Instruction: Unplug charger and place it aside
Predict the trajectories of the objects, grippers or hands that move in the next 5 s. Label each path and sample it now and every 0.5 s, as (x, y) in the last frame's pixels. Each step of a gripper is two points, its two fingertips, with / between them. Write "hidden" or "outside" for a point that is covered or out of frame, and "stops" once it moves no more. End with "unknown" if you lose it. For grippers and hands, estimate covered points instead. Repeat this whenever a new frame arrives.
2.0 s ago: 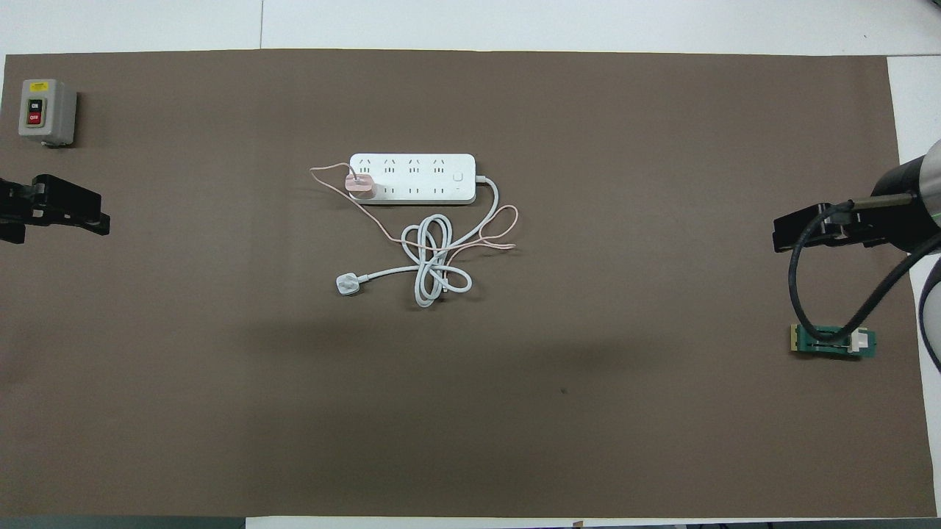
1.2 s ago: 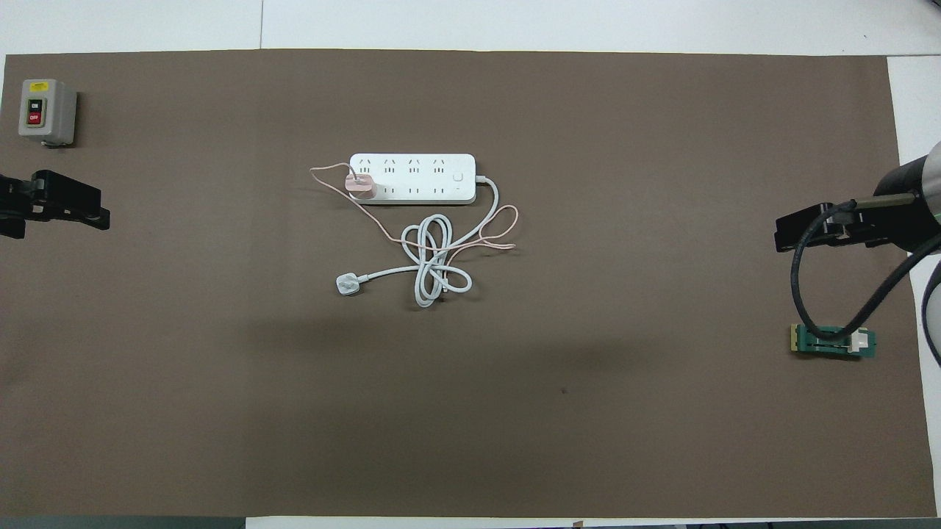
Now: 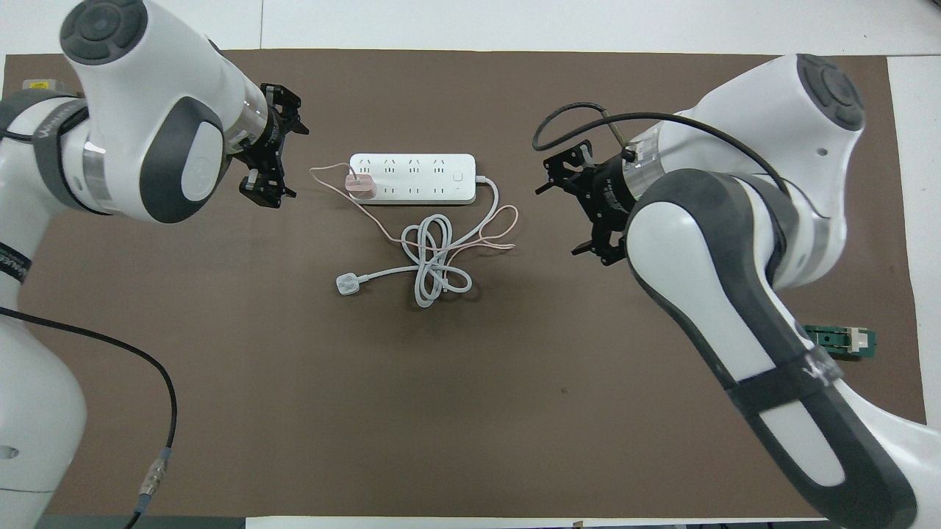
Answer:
pink charger: (360, 185) (360, 185) (360, 185) (360, 185) (355, 182) (331, 166) (227, 177) (126, 211) (148, 273) stops
robot's left gripper: (299, 132)/(287, 190) (346, 150)/(343, 203) (358, 165)/(356, 216) (358, 174)/(357, 197) (357, 178)/(357, 194) (334, 162)/(334, 179) (227, 163)/(223, 181) (117, 199)/(107, 215) (126, 183)/(85, 228) (109, 194)/(46, 221) (96, 216)/(22, 233)
robot's right gripper: (581, 247)/(546, 193) (467, 225)/(459, 172) (455, 207)/(450, 158) (447, 209)/(440, 161) (453, 202)/(445, 154) (455, 201)/(446, 154) (455, 201)/(446, 154) (464, 176)/(455, 122) (594, 179)/(558, 124) (669, 186)/(617, 142) (669, 186)/(617, 142)

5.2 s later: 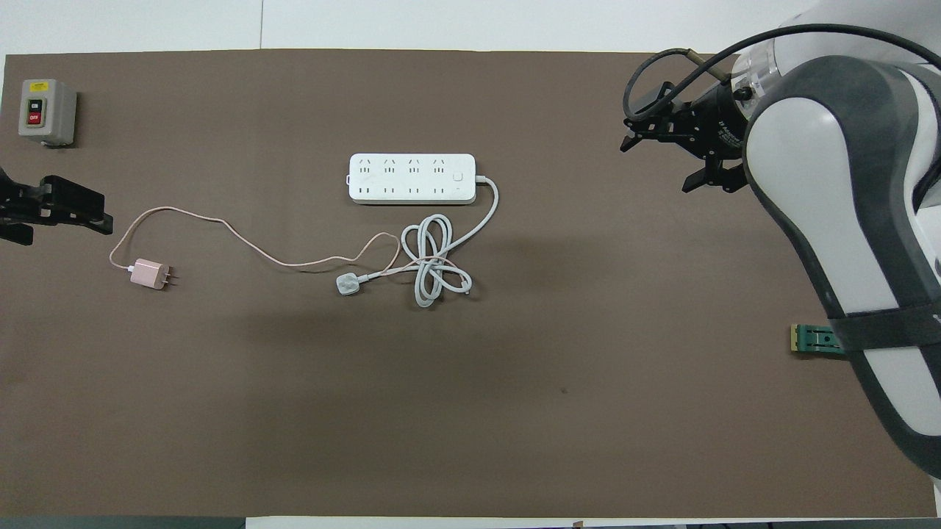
robot's left gripper: (103, 224)/(28, 235) (100, 233)/(21, 241) (137, 240)/(61, 244) (136, 237)/(62, 239) stops
robot's right gripper: (684, 183)/(628, 147) (688, 183)/(631, 148) (688, 183)/(631, 148) (704, 181)/(642, 154) (709, 180)/(646, 155) (709, 180)/(646, 155) (722, 178)/(657, 160) (860, 193)/(783, 194) (842, 198)/(768, 201) stops

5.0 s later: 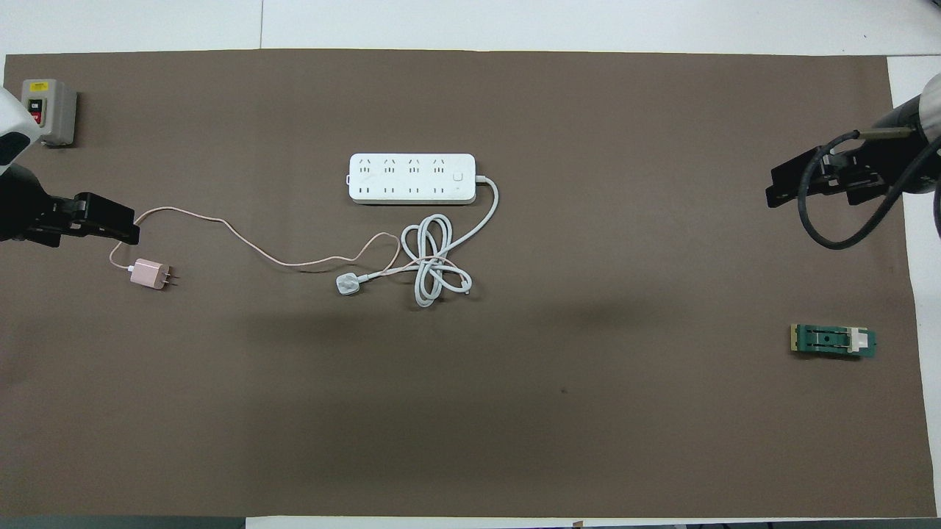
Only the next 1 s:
robot's right gripper: (849, 196)/(774, 198) (855, 196)/(778, 198) (894, 206)/(812, 214)

